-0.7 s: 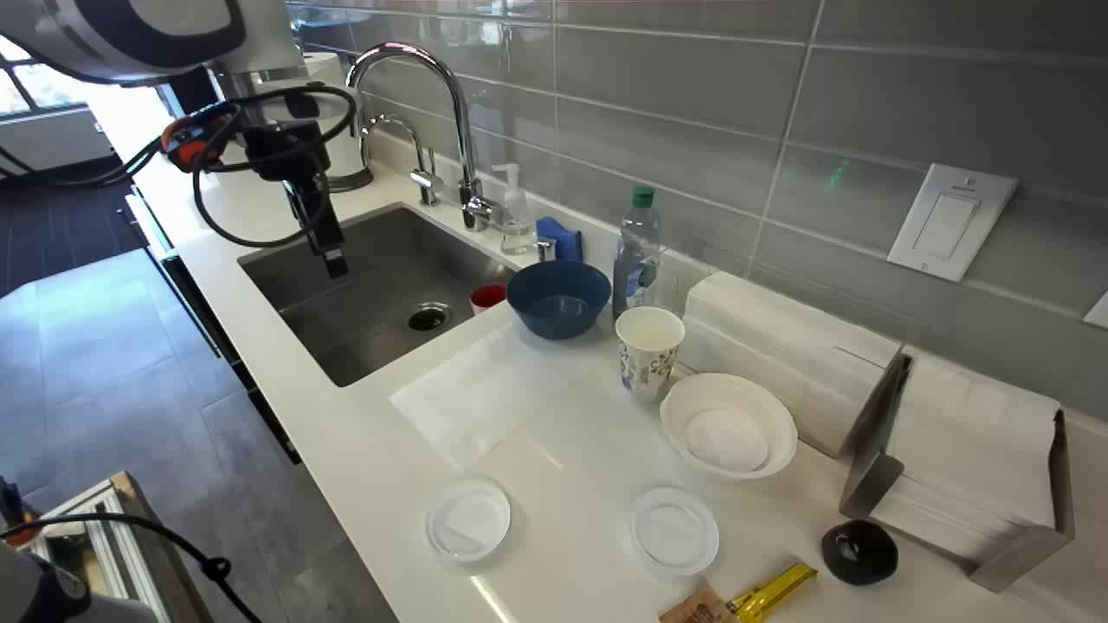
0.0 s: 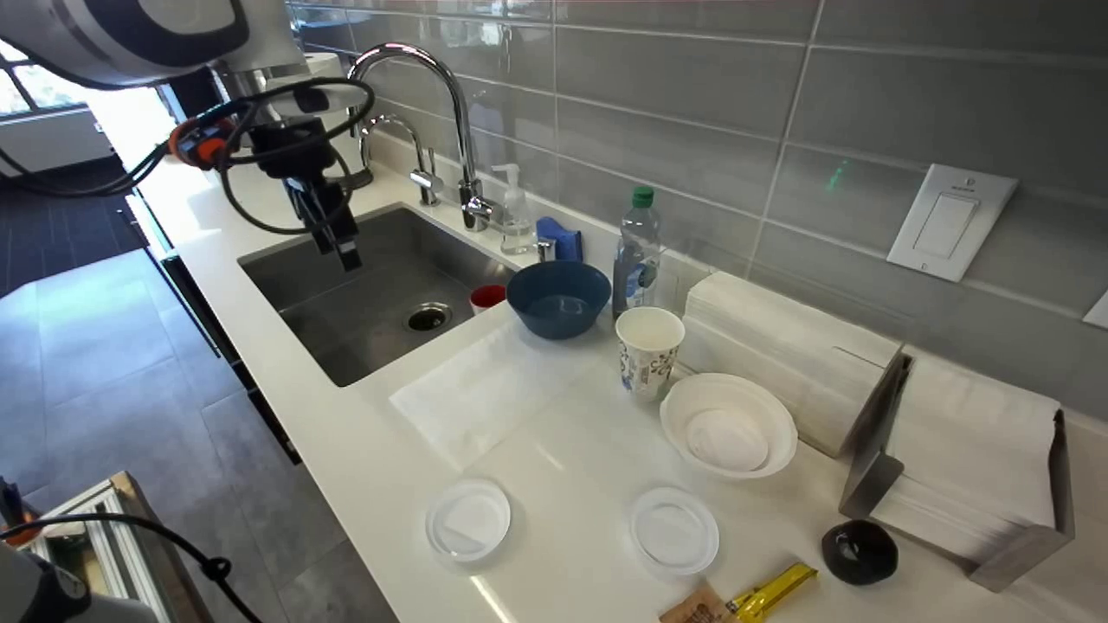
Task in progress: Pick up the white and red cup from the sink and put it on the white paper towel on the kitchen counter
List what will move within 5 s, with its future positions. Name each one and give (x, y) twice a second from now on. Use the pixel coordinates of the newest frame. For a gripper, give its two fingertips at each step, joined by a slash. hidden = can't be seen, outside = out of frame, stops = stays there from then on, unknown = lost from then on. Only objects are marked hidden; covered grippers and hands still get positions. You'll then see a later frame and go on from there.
gripper: (355, 267)/(332, 252) (404, 239)/(363, 236) (448, 251)/(404, 251) (463, 267)/(421, 267) (470, 274)/(429, 274) (473, 288)/(434, 290) (478, 293)/(447, 295) (480, 298)/(461, 300) stops

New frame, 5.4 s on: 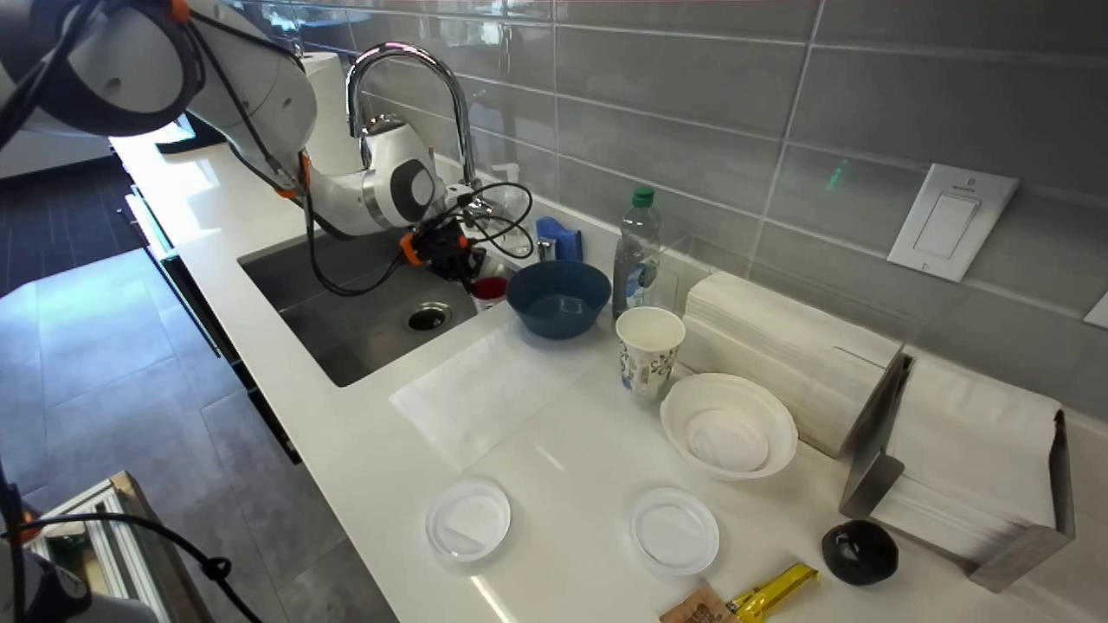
white and red mug: (492, 303) (487, 299) (471, 294) (462, 288) (453, 282) (447, 279) (475, 313) (481, 336) (482, 340) stops
gripper: (474, 291)/(472, 291) (468, 287)/(465, 287) (452, 281)/(450, 281) (438, 260)/(436, 260) (414, 231)/(411, 231) (424, 248)/(422, 248) (458, 279)/(456, 278) (466, 305)/(463, 303) (472, 314)/(465, 310) (463, 289)/(436, 274) (409, 281)/(373, 258)

